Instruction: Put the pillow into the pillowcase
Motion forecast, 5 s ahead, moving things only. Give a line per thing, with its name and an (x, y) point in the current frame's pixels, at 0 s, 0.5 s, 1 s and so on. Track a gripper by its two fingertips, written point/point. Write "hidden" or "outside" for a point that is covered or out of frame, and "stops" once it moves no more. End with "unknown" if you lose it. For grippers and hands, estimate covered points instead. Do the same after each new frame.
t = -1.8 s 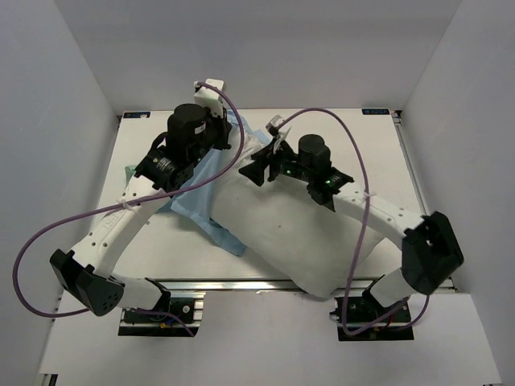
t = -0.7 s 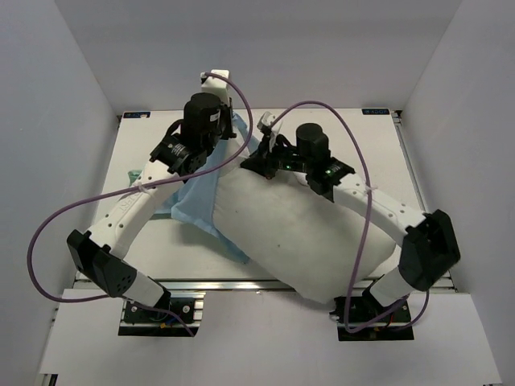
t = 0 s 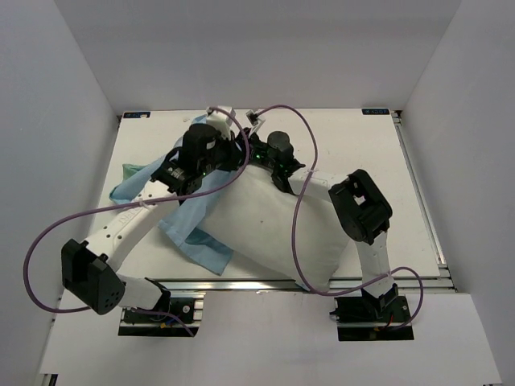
white pillow: (267, 219) (277, 219) (284, 218) (288, 216) (292, 214) (293, 214) (283, 204) (269, 199) (261, 200) (261, 216) (262, 227)
light blue pillowcase: (183, 190) (190, 187) (194, 185) (197, 181) (201, 172) (201, 171) (201, 164) (192, 160) (183, 160) (179, 175) (175, 185)
robot's left gripper: (244, 155)/(244, 155) (269, 178)/(269, 178) (253, 147)/(255, 147) (229, 154)/(256, 154) (186, 224)/(211, 213) (201, 237)/(218, 230) (215, 225)/(215, 225) (241, 200)/(241, 200) (245, 206)/(249, 206) (218, 176)/(242, 175) (229, 126)/(256, 130)
robot's right gripper: (214, 149)/(214, 149) (234, 152)/(238, 152) (253, 160)/(270, 159) (278, 161)/(299, 156) (244, 213)/(258, 190) (237, 223)/(246, 208) (241, 189)/(241, 189) (233, 168)/(233, 168) (227, 172)/(229, 171) (243, 192)/(264, 180) (278, 166)/(297, 161)

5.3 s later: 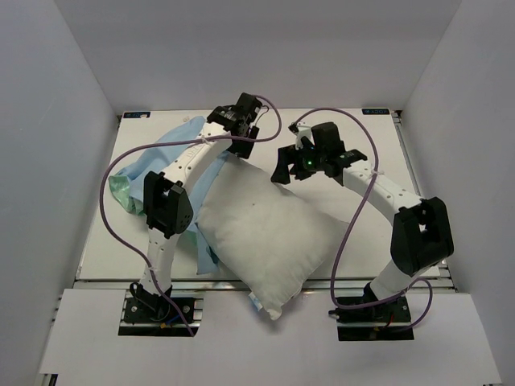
white pillow: (262, 227) (258, 227) (259, 219) (265, 200) (270, 186) (270, 189) (270, 193) (268, 196) (267, 200) stops
light blue pillowcase: (175, 183) (173, 183) (180, 173) (200, 146) (218, 124) (220, 131) (209, 137) (204, 138) (204, 144) stops
robot's left gripper: (214, 145)/(237, 155) (207, 144)/(221, 150) (208, 142)/(209, 143) (221, 128)/(221, 128) (249, 110)/(249, 110) (243, 144)/(243, 144) (215, 156)/(215, 156) (201, 158)/(217, 158) (188, 120)/(221, 122) (191, 114)/(217, 125) (204, 111)/(212, 115)
robot's right gripper: (272, 178)/(289, 172) (260, 191)/(275, 180) (255, 196)/(269, 184) (254, 185)/(254, 185) (271, 153)/(271, 153) (253, 180)/(263, 166) (244, 150)/(265, 131) (234, 159)/(234, 159) (236, 165)/(236, 165) stops

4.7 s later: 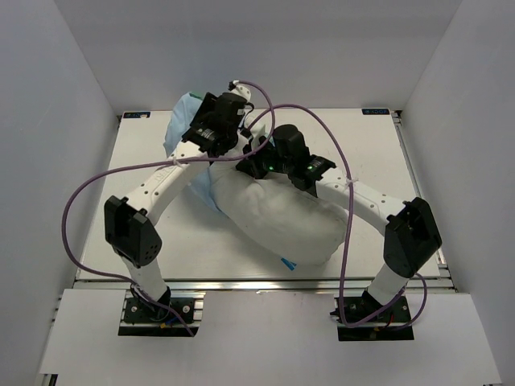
white pillow: (269, 202) (270, 202) (278, 204) (279, 194) (283, 184) (293, 192) (297, 204) (291, 203) (297, 195) (317, 183) (315, 185)
light blue pillowcase: (203, 146) (202, 146) (208, 145) (214, 131) (224, 124) (223, 136) (216, 151) (214, 157) (224, 154) (252, 142) (244, 142)
robot's left gripper: (197, 118)/(217, 127) (203, 105)/(209, 108) (232, 109)/(232, 109) (258, 122)/(258, 122) (267, 168)/(267, 168) (273, 149)/(273, 149) (293, 113)/(293, 113) (280, 117)/(280, 117) (273, 118)/(296, 124) (249, 126)/(277, 133) (220, 216)/(245, 217)
robot's right gripper: (237, 167)/(237, 167) (238, 169)/(238, 169) (243, 160)/(243, 160) (255, 139)/(255, 139) (264, 129)/(264, 129) (266, 141)/(266, 141) (263, 152)/(263, 152) (261, 142)/(261, 142) (281, 145)/(301, 142) (307, 131)/(333, 126) (272, 199)/(291, 181)

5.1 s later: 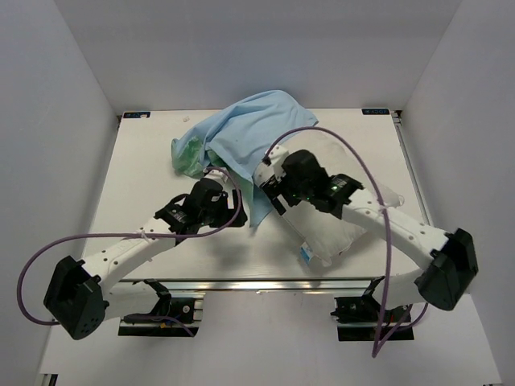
white pillow: (314, 185) (317, 184) (295, 182) (256, 186) (247, 196) (246, 209) (247, 214) (250, 209) (256, 189) (264, 188) (269, 196)
light blue pillowcase: (243, 142) (243, 141) (231, 135) (186, 175) (175, 198) (178, 217) (177, 226) (176, 226) (181, 224) (185, 222) (185, 222)
robot's left gripper: (222, 217)/(246, 217) (239, 207)/(262, 208) (262, 191)/(262, 191) (273, 195)/(273, 195) (267, 198)/(284, 205) (225, 137)/(255, 138) (202, 155)/(227, 153) (214, 167)/(214, 167) (223, 89)/(223, 89) (202, 143)/(229, 140) (222, 165)/(223, 165)
robot's right gripper: (271, 202)/(290, 183) (283, 193)/(283, 193) (274, 162)/(274, 162) (248, 149)/(248, 149) (255, 173)/(255, 173) (262, 223)/(280, 204) (296, 180)/(321, 176) (302, 188)/(302, 188) (301, 118)/(301, 118) (319, 183)/(326, 182) (310, 149)/(336, 144)

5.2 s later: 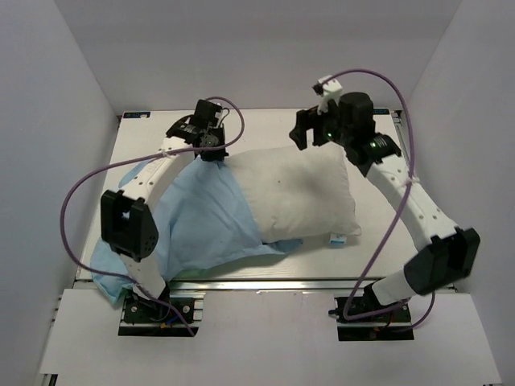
white pillow: (270, 196) (266, 178) (260, 182) (256, 189) (255, 195) (256, 201) (257, 202) (258, 198) (257, 180) (265, 160) (279, 190)
light blue pillowcase: (185, 223) (176, 174) (166, 169) (165, 173) (166, 178) (164, 185) (163, 186) (164, 176) (183, 129) (227, 88) (221, 126)
robot's left gripper: (223, 158)/(223, 158) (227, 114)/(227, 114) (208, 161)/(208, 161) (195, 166)/(213, 164) (181, 139)/(211, 136) (202, 151)/(228, 157) (188, 151)/(204, 153) (201, 146)/(201, 146) (259, 120)/(259, 120) (263, 146)/(263, 146) (281, 144)/(281, 144)
robot's right gripper: (290, 134)/(312, 124) (272, 126)/(289, 110) (251, 168)/(258, 145) (234, 173)/(236, 168) (240, 183)/(240, 183) (240, 189)/(240, 189) (241, 191)/(241, 191) (238, 188)/(238, 188) (240, 142)/(240, 142) (266, 126)/(266, 126) (271, 143)/(271, 143)

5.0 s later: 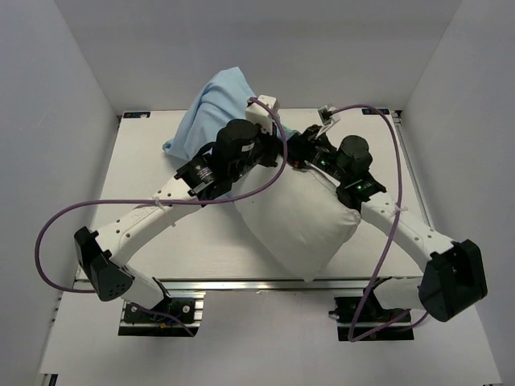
white pillow: (280, 191) (271, 168) (265, 158) (284, 168) (297, 162) (308, 155) (309, 157) (309, 156) (308, 154) (296, 159) (284, 164)
light blue pillowcase: (221, 127) (221, 113) (204, 125) (215, 132) (227, 129) (238, 125) (241, 123) (241, 123) (241, 124) (231, 132) (222, 140)
robot's left gripper: (283, 143)/(283, 143) (297, 143)/(297, 143) (299, 152)/(299, 152) (303, 143)/(303, 143) (295, 149)/(314, 155) (248, 144)/(274, 148) (220, 207)/(245, 207) (216, 200)/(241, 198) (225, 195)/(249, 195) (238, 181)/(262, 179) (254, 184)/(254, 184)
robot's right gripper: (273, 142)/(273, 142) (257, 120)/(257, 120) (257, 127)/(257, 127) (270, 133)/(270, 133) (298, 113)/(306, 120) (329, 111)/(349, 118) (300, 193)/(321, 179) (301, 200)/(318, 185) (303, 177)/(303, 177) (296, 170)/(296, 170) (286, 165)/(286, 165)

